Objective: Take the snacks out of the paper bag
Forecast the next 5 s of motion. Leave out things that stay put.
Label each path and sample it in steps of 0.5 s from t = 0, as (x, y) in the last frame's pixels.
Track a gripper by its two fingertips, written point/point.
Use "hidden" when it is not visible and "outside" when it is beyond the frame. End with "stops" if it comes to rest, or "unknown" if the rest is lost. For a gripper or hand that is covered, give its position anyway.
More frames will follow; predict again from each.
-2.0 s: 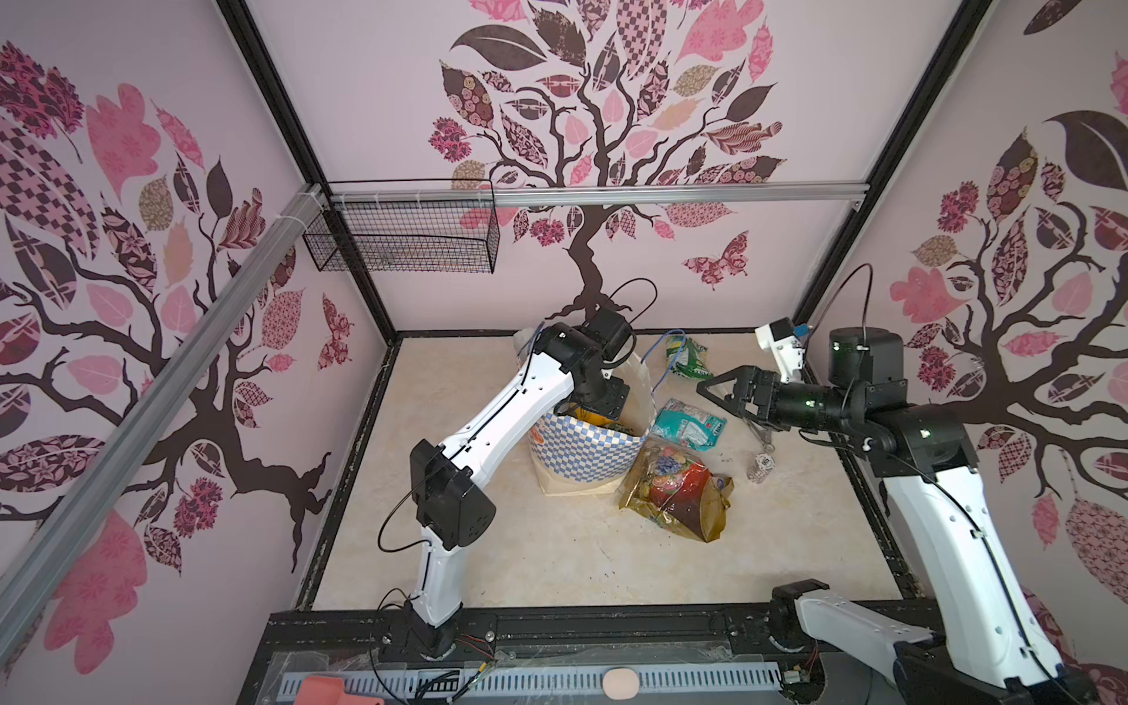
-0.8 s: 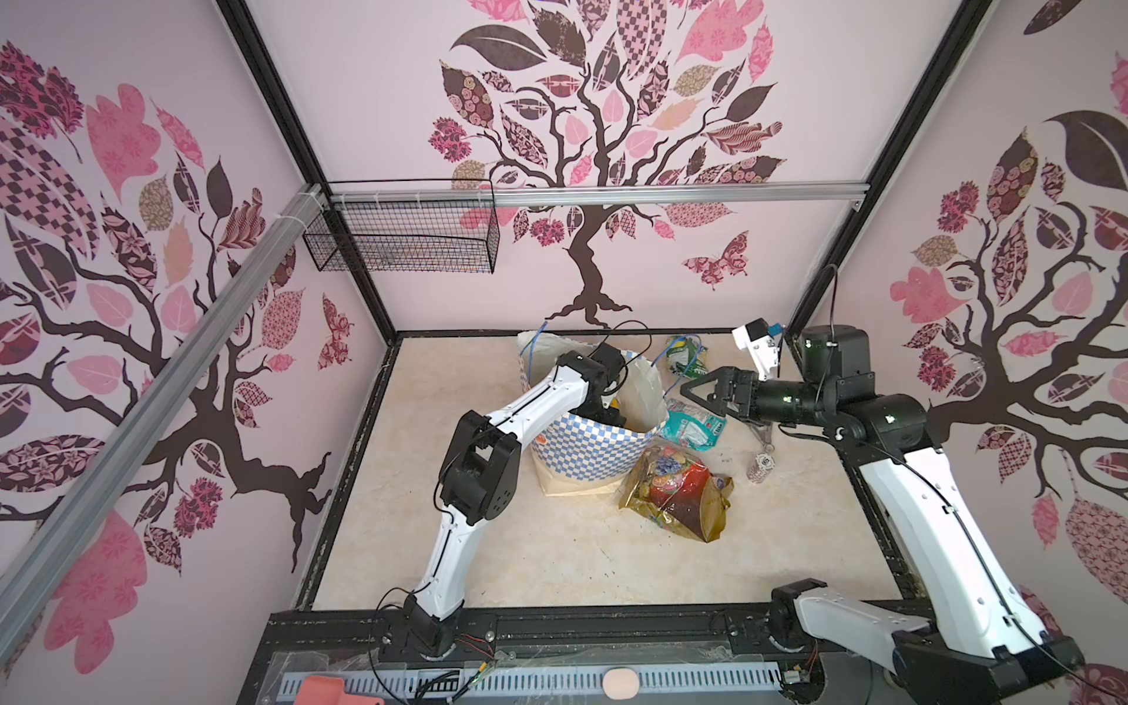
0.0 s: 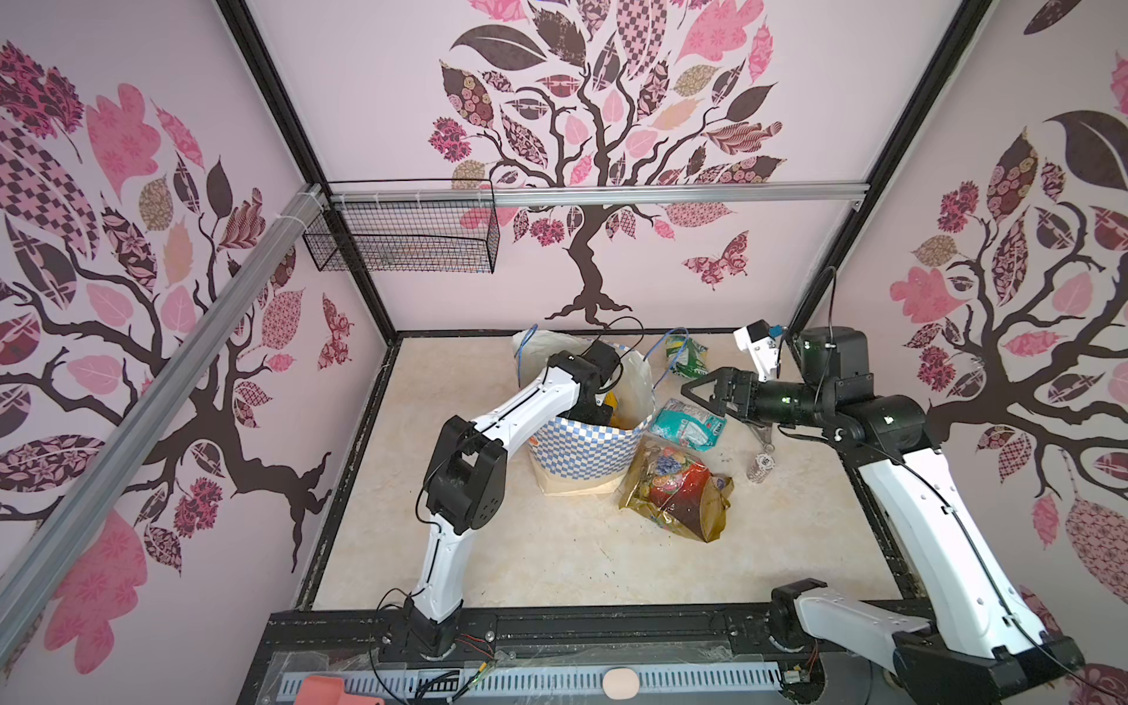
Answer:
small green snack packet: hidden (592, 414) (589, 402) (590, 390) (502, 422) (477, 443) (481, 451) stops
robot's left gripper: (587, 430)/(589, 431) (581, 403)/(583, 404) (583, 378)/(585, 379) (596, 361)/(598, 363) (482, 404)/(485, 405) (452, 424)/(455, 423) (468, 437)/(470, 436) (461, 441)/(477, 434) (454, 358)/(482, 348) (558, 347)/(595, 358) (576, 374)/(614, 385)

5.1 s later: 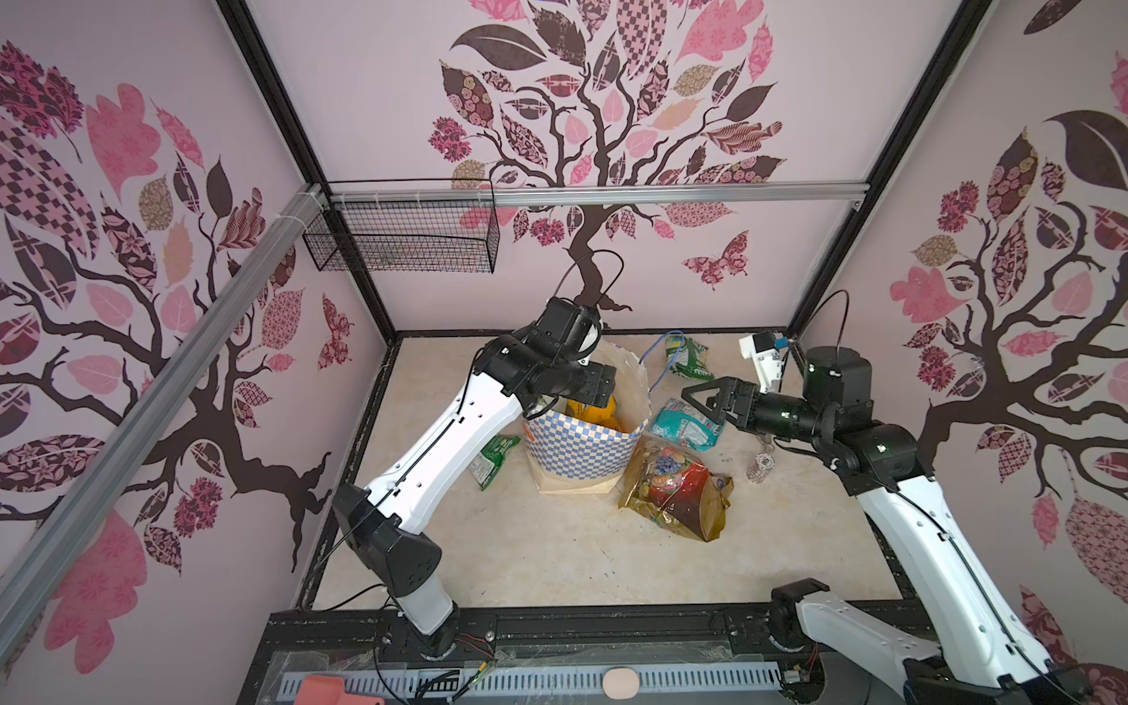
large orange snack packet: (596, 425) (596, 425) (596, 425) (596, 425) (596, 426) (594, 424) (590, 418) (580, 402) (580, 394) (580, 390) (580, 367)
robot's left gripper: (574, 376)/(612, 387) (575, 390)/(611, 402) (560, 408)/(596, 420) (557, 426)/(590, 440) (564, 434)/(584, 442) (570, 433)/(571, 434) (569, 421)/(570, 421) (568, 404)/(569, 404) (564, 388)/(565, 389) (559, 354)/(560, 355) (564, 333)/(566, 334)

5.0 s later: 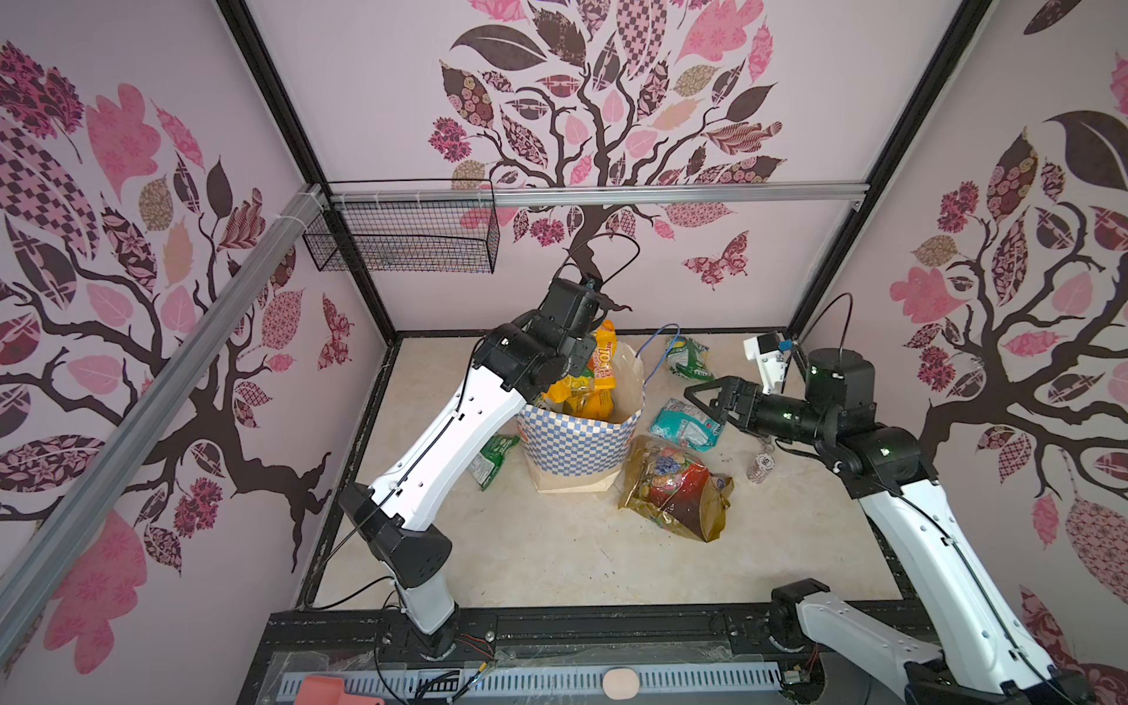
large orange snack packet: (580, 367) (578, 345) (550, 365) (517, 421) (502, 472) (507, 492) stops
robot's left gripper: (564, 333)/(566, 334) (555, 315)/(556, 315) (519, 333)/(520, 333) (495, 398)/(497, 399) (478, 449)/(480, 449) (490, 471)/(491, 471) (491, 478)/(495, 477) (473, 428)/(495, 424) (541, 346)/(572, 352) (563, 357)/(593, 366) (565, 375)/(594, 385)
robot's right gripper: (685, 392)/(709, 404) (687, 392)/(711, 403) (686, 390)/(708, 402) (685, 389)/(706, 401) (682, 388)/(703, 400) (682, 389)/(703, 400) (682, 389)/(704, 400) (676, 388)/(699, 400) (663, 393)/(686, 403) stops

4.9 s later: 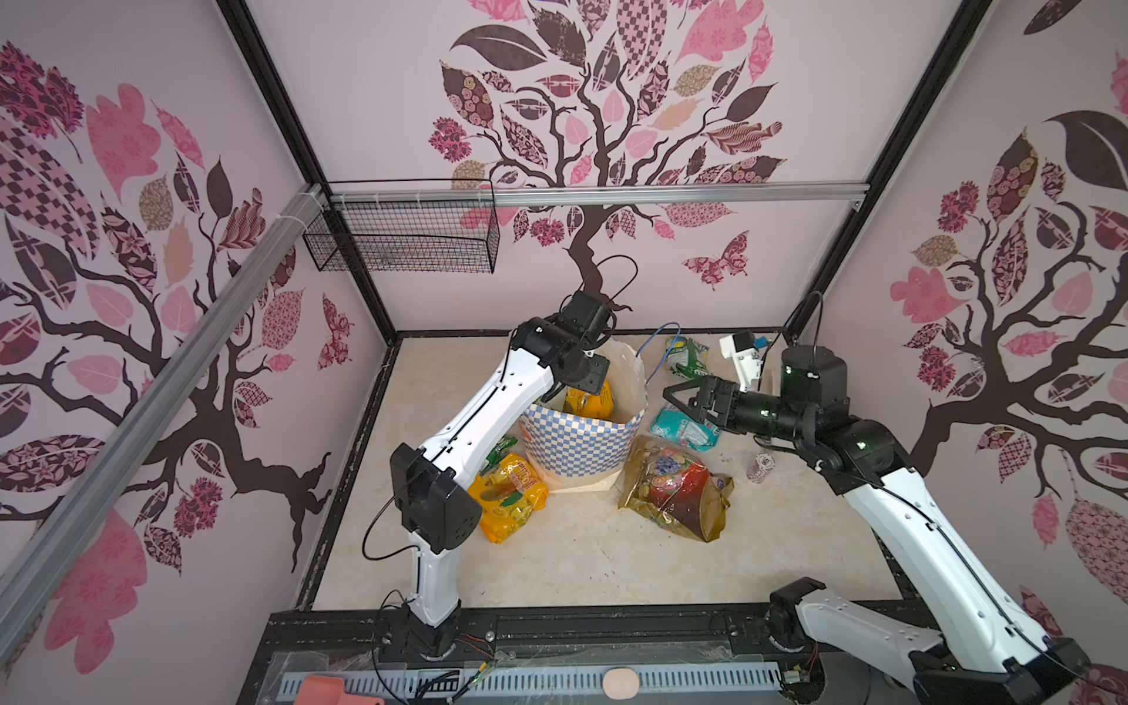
blue checkered paper bag: (576, 409) (576, 409) (575, 411) (575, 408) (575, 408) (577, 409) (583, 402) (587, 390) stops
green and yellow Fox's candy packet: hidden hidden hidden hidden hidden hidden (566, 384) (569, 368) (576, 356) (578, 331) (540, 409)
robot's left gripper: (566, 368)/(596, 378) (558, 400)/(588, 411) (553, 415)/(583, 427) (556, 424)/(579, 432) (565, 425)/(567, 426) (559, 418)/(561, 418) (560, 389)/(562, 390) (567, 352)/(568, 353) (577, 338)/(579, 338) (568, 313)/(570, 314) (532, 397)/(534, 397)
robot's right gripper: (664, 393)/(688, 402) (664, 393)/(688, 403) (640, 406)/(667, 407) (633, 412)/(662, 413) (634, 412)/(662, 413) (634, 410)/(662, 412) (633, 409)/(662, 411) (633, 409)/(662, 411) (634, 408)/(662, 410) (636, 404)/(666, 408) (642, 409)/(674, 414)

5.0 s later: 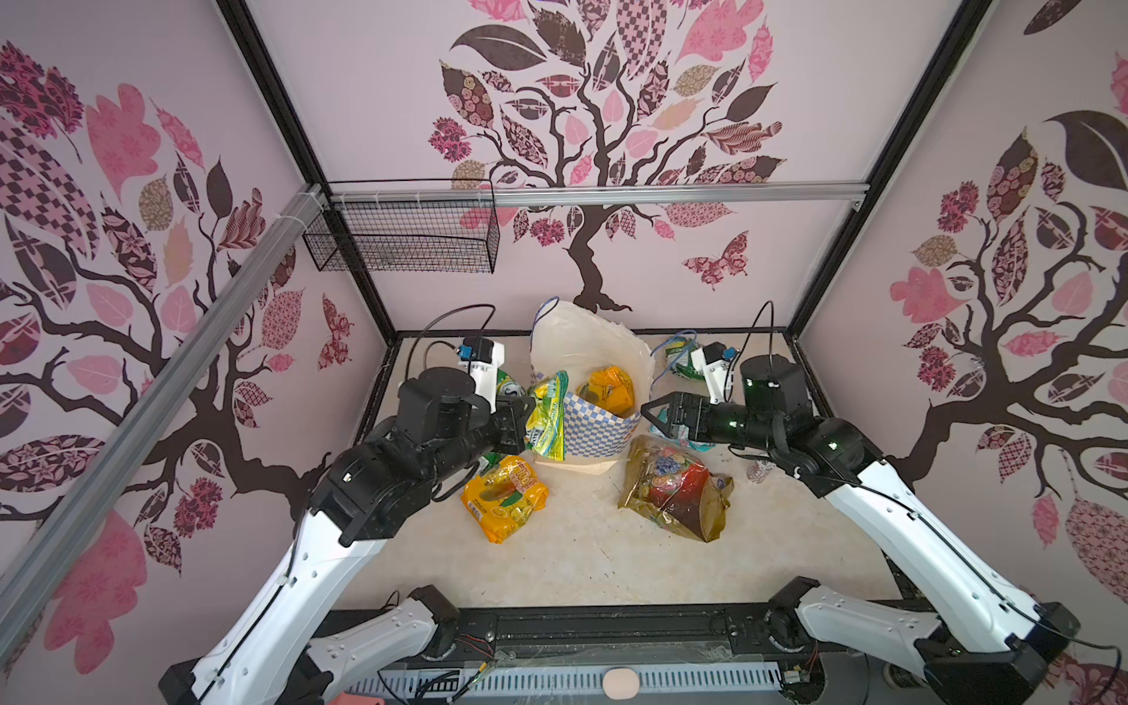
green and yellow Fox's candy packet: (538, 414) (569, 483) (582, 514) stops
robot's left gripper: (534, 403)/(536, 404) (579, 480)/(581, 481) (590, 504)/(592, 504) (576, 491)/(596, 496) (568, 407)/(601, 416) (581, 324)/(615, 332) (596, 355)/(624, 363) (595, 385)/(622, 392) (595, 401)/(622, 410) (597, 415)/(609, 419) (600, 413)/(601, 413)

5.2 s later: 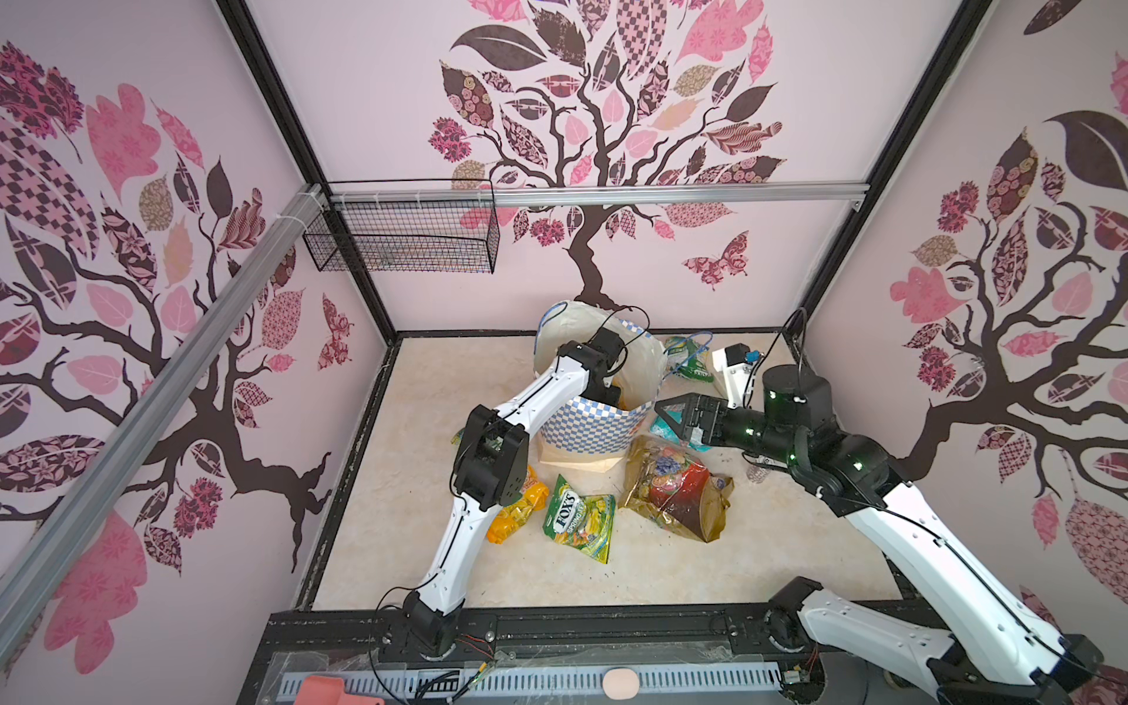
small yellow-orange snack packet: (612, 400) (609, 383) (606, 367) (613, 344) (624, 317) (567, 285) (465, 302) (470, 353) (495, 390) (502, 398) (495, 391)
robot's left gripper: (600, 409)/(601, 410) (600, 386)/(601, 387) (598, 368)/(599, 368) (600, 361)/(601, 361) (613, 326)/(615, 327) (563, 296)/(564, 296) (452, 310)/(454, 309) (471, 345)/(472, 345) (500, 383)/(501, 383) (515, 390)/(516, 390) (507, 373)/(516, 371)

